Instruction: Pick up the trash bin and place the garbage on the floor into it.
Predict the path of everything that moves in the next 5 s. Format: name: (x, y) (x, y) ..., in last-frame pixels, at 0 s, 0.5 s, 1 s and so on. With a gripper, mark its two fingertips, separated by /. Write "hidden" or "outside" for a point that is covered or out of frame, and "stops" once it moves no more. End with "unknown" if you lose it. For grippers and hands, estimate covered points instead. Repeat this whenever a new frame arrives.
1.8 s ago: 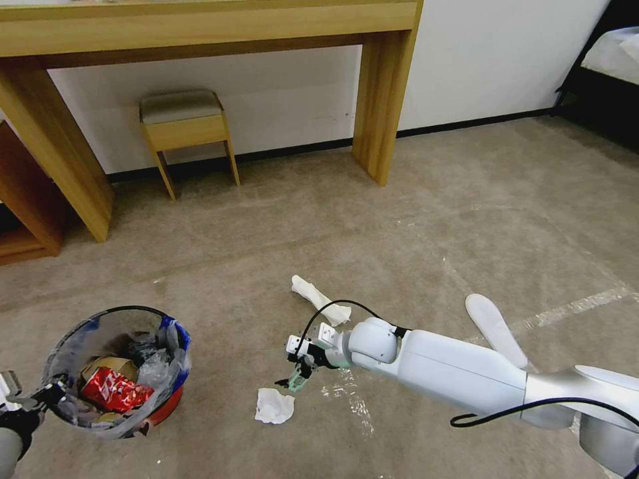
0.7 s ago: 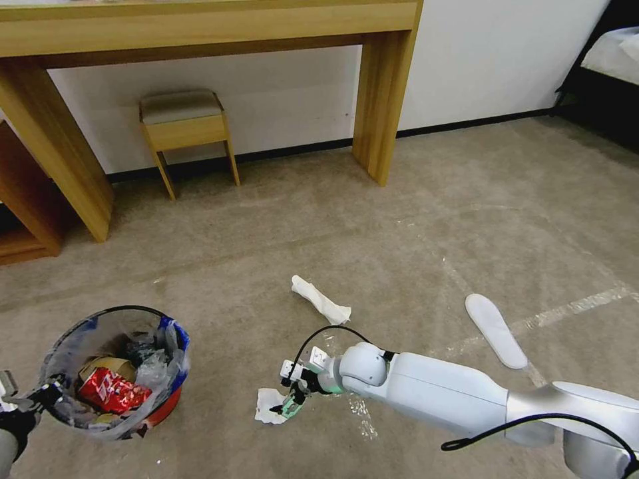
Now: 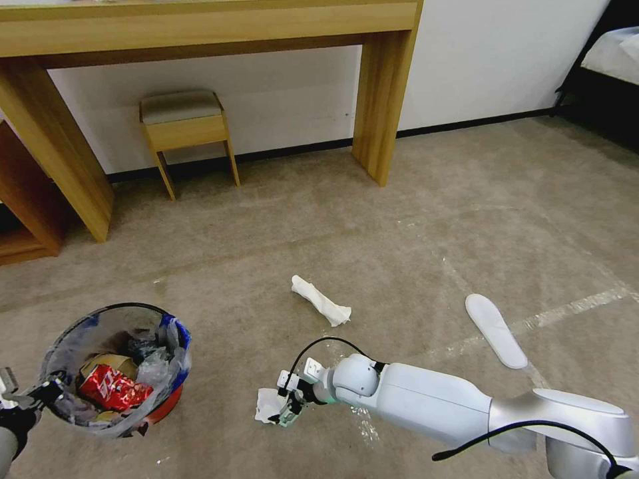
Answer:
robot's right gripper: (282, 379)/(269, 416) (279, 382)/(266, 419) (282, 384)/(270, 417) (284, 384)/(272, 416) (281, 387)/(271, 415) (281, 390)/(272, 417) (278, 397)/(273, 411) (278, 400)/(274, 409) (276, 399)/(273, 407) stops

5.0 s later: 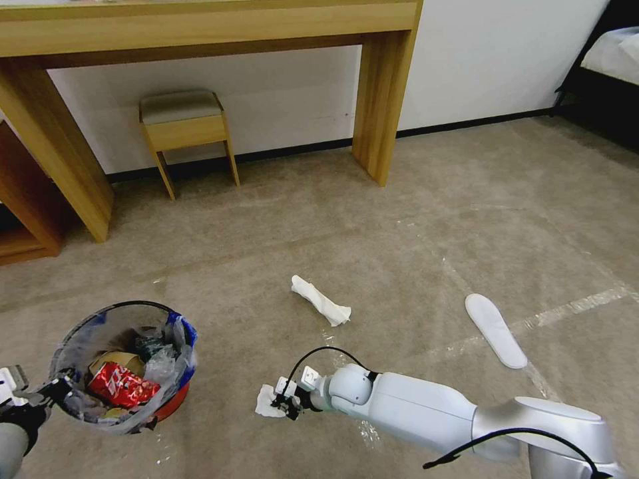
red trash bin with plastic liner: (125, 366) (126, 365) (129, 364) (135, 363) (138, 364) stops
crumpled white tissue: (272, 401) (275, 397) (288, 374) (279, 336) (244, 291) (189, 283) (138, 329) (134, 343) (141, 347) (148, 351) (153, 354)
robot's left gripper: (71, 367)/(72, 366) (73, 366)/(74, 365) (76, 363)/(77, 363) (81, 362)/(81, 361) (87, 361)/(88, 361) (89, 360)/(90, 360) stops
robot's right gripper: (273, 403)/(273, 404) (275, 399)/(275, 399) (292, 374)/(292, 374) (283, 341)/(283, 341) (244, 291)/(244, 291) (189, 280)/(189, 280) (134, 334)/(134, 334) (137, 345)/(137, 346) (142, 346)/(142, 346) (148, 349)/(148, 349) (164, 336)/(150, 365)

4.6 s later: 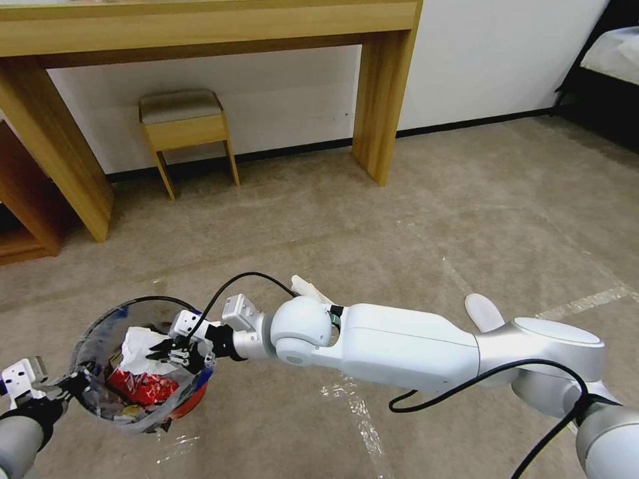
crumpled white tissue: (150, 351) (154, 355) (158, 359) (163, 363) (164, 359) stops
long folded white paper towel: (321, 301) (321, 301) (321, 301) (321, 301) (321, 301) (321, 301) (321, 301) (321, 305) (323, 314) (323, 320) (323, 323)
robot's right gripper: (150, 346)/(147, 353) (166, 332)/(150, 368) (176, 304)/(151, 355) (248, 239)/(220, 276) (350, 180)/(312, 196) (482, 139)/(434, 143) (507, 187)/(455, 192) (500, 195)/(449, 200) (495, 199)/(445, 204) (491, 203)/(442, 209) (487, 201)/(438, 208)

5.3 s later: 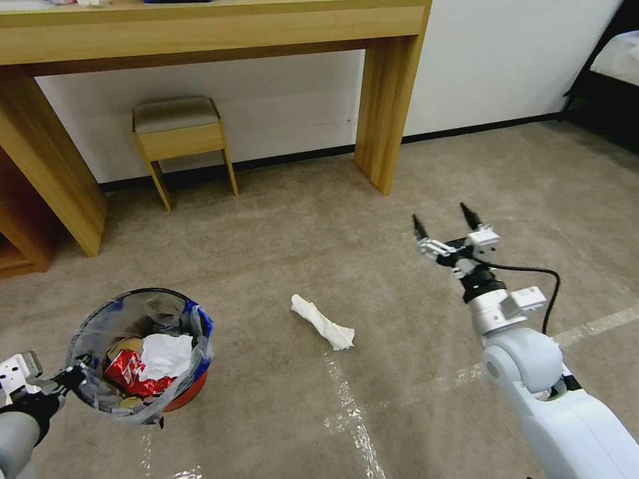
red trash bin with plastic liner: (140, 355) (142, 357) (144, 358) (142, 359) (140, 361) (140, 362) (138, 365) stops
crumpled white tissue: (166, 356) (168, 357) (169, 358) (167, 360) (165, 362) (165, 363) (163, 366) stops
robot's left gripper: (89, 353)/(89, 352) (91, 351)/(92, 351) (93, 355)/(94, 354) (89, 356)/(90, 356) (87, 361)/(88, 361) (89, 361)/(89, 360) (85, 363)/(85, 363) stops
robot's right gripper: (467, 204)/(419, 215) (387, 223)/(347, 242) (312, 274)/(280, 300) (303, 310)/(277, 340) (324, 309)/(301, 337) (342, 313)/(319, 337) (327, 314)/(306, 334) (329, 316)/(310, 333) (337, 316)/(318, 332) (330, 318)/(317, 329) (323, 327)/(320, 329)

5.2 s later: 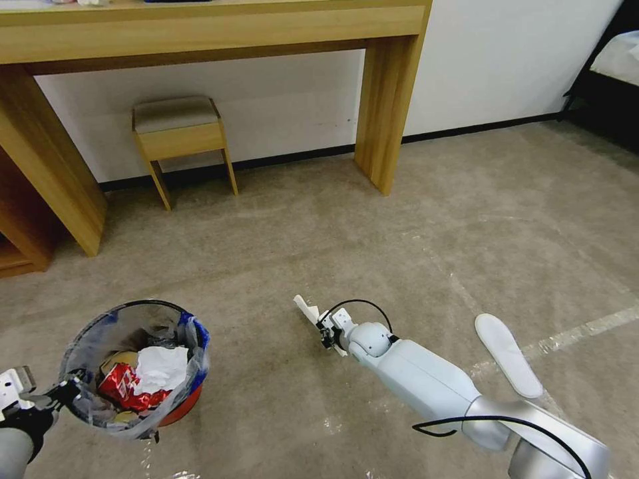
red trash bin with plastic liner: (136, 369) (138, 368) (142, 366) (148, 366) (155, 366) (160, 369) stops
crumpled white tissue: (161, 369) (163, 368) (167, 366) (173, 366) (180, 366) (185, 367) (190, 364) (191, 365) (188, 374) (187, 375) (188, 369)
long folded white paper towel: (321, 324) (321, 304) (294, 233) (259, 195) (193, 182) (106, 203) (95, 249) (117, 291) (126, 307) (125, 311) (121, 307)
robot's left gripper: (82, 367)/(83, 367) (84, 366)/(85, 365) (88, 364)/(89, 364) (96, 360)/(96, 359) (101, 361)/(102, 360) (108, 360)/(109, 360) (114, 356)/(114, 355) stops
robot's right gripper: (322, 329)/(322, 329) (320, 312)/(320, 312) (298, 247)/(298, 247) (268, 207)/(268, 207) (198, 204)/(198, 204) (107, 229)/(107, 230) (107, 281)/(107, 281) (127, 312)/(127, 313) (134, 327)/(134, 327) (133, 334)/(133, 334) (131, 331)/(131, 331)

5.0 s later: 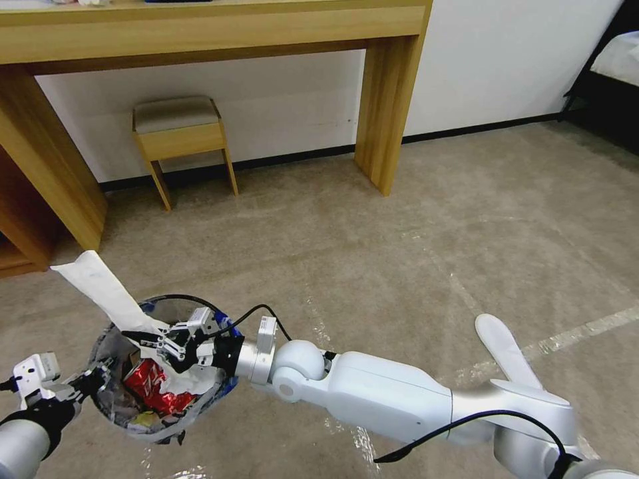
red trash bin with plastic liner: (164, 367) (163, 361) (163, 359) (164, 360) (164, 363) (164, 360) (164, 359) (163, 359) (162, 358) (164, 356) (166, 354)
crumpled white tissue: (188, 369) (187, 363) (187, 361) (188, 362) (186, 366) (187, 363) (188, 361) (189, 360) (189, 358) (191, 355) (193, 352)
long folded white paper towel: (121, 307) (132, 305) (139, 299) (142, 304) (138, 311) (137, 325) (136, 329) (135, 330) (134, 330) (136, 328) (138, 326)
robot's right gripper: (131, 331)/(131, 331) (142, 330)/(142, 330) (149, 323)/(148, 324) (150, 329)/(150, 329) (147, 335)/(147, 335) (156, 320)/(142, 338) (165, 308)/(135, 347) (168, 294)/(136, 334) (171, 248)/(137, 287) (219, 163)/(181, 192) (403, 92)/(364, 103)

